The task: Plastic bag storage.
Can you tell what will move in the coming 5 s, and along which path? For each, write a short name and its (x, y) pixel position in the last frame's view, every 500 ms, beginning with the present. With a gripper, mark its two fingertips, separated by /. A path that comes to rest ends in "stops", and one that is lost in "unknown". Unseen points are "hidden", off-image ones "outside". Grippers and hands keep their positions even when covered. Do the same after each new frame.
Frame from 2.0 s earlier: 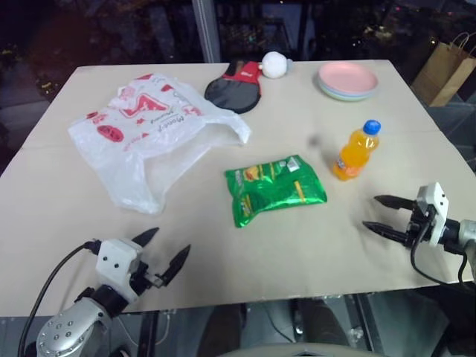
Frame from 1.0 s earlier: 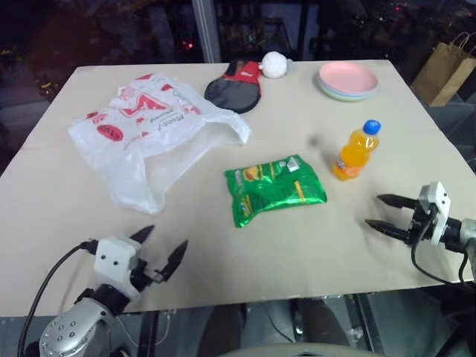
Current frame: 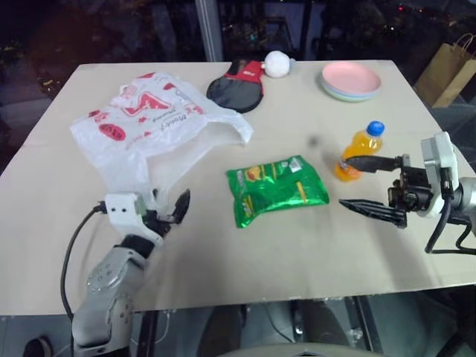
white plastic bag with red print: (154, 137) (155, 137) (154, 136) (152, 138) (150, 141) (150, 140) (158, 138) (143, 154) (146, 155) (157, 165) (153, 165)
green chip bag: (274, 188) (274, 188) (274, 188) (272, 188) (263, 187) (260, 151) (236, 141) (208, 123) (193, 120) (177, 178) (189, 172)
left gripper: (155, 189)/(189, 189) (167, 187)/(193, 188) (167, 180)/(179, 180) (164, 176)/(167, 175) (164, 176)/(167, 176) (180, 169)/(184, 168) (217, 174)/(221, 173) (250, 168)/(254, 168) (253, 162)/(257, 162) (250, 158)/(253, 157) (205, 147)/(208, 147)
right gripper: (344, 161)/(338, 201) (338, 161)/(332, 199) (339, 170)/(328, 198) (322, 187)/(311, 199) (277, 186)/(277, 188) (272, 153)/(271, 155) (248, 141)/(248, 143) (214, 128)/(213, 130) (206, 113)/(205, 115) (201, 155)/(200, 160) (227, 154)/(222, 165)

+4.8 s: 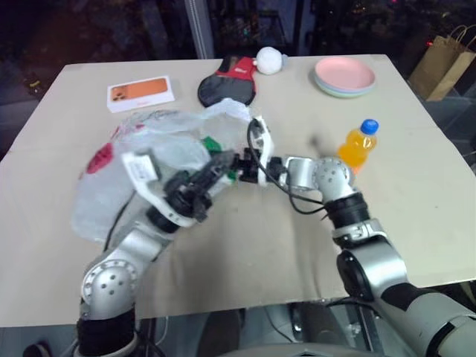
white plastic bag with red print: (155, 165) (150, 165) (144, 164) (145, 162) (146, 163) (148, 160) (148, 160) (147, 161) (146, 159) (149, 160) (153, 160)
green chip bag: (190, 170) (188, 175) (186, 179) (186, 179) (186, 180) (185, 180) (186, 180) (185, 180) (180, 180) stops
orange soda bottle: (356, 152) (356, 152) (356, 152) (356, 152) (356, 152) (292, 111) (221, 122) (201, 155) (201, 168) (198, 180) (196, 181)
left gripper: (231, 152)/(234, 151) (166, 141)/(170, 140) (112, 128)/(115, 127) (118, 125)/(121, 125) (122, 127)/(125, 126) (139, 125)/(143, 125) (141, 122)/(145, 121) (138, 123)/(142, 122) (142, 127)/(146, 126) (146, 127)/(149, 127) (150, 128)/(153, 127)
right gripper: (204, 159)/(202, 168) (262, 147)/(252, 161) (338, 114)/(318, 135) (373, 119)/(350, 136) (364, 136)/(345, 148) (294, 100)/(278, 105) (220, 110)/(206, 116) (191, 131)/(174, 142) (178, 123)/(153, 140) (175, 123)/(152, 142) (215, 104)/(197, 116)

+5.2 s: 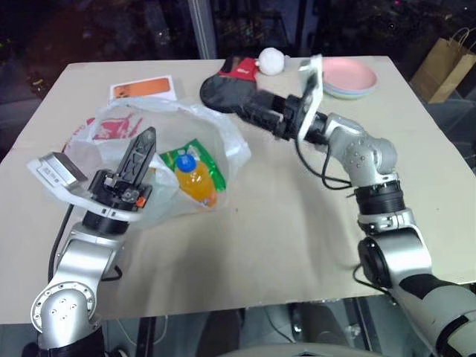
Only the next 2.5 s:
white plastic bag with red print: (155, 159) (172, 157) (190, 154) (211, 150) (231, 152) (251, 153)
green chip bag: (180, 176) (189, 175) (198, 174) (227, 168) (252, 165) (277, 162)
orange soda bottle: (196, 181) (202, 181) (209, 182) (225, 184) (241, 180) (258, 177)
left gripper: (150, 128)/(154, 127) (185, 130)/(189, 129) (221, 131)/(225, 131) (212, 90)/(218, 89) (191, 106)/(198, 106) (171, 123)/(179, 123)
right gripper: (239, 95)/(225, 104) (255, 114)/(246, 119) (271, 132)/(267, 135) (311, 129)/(307, 133) (342, 131)/(335, 139) (374, 133)/(364, 144)

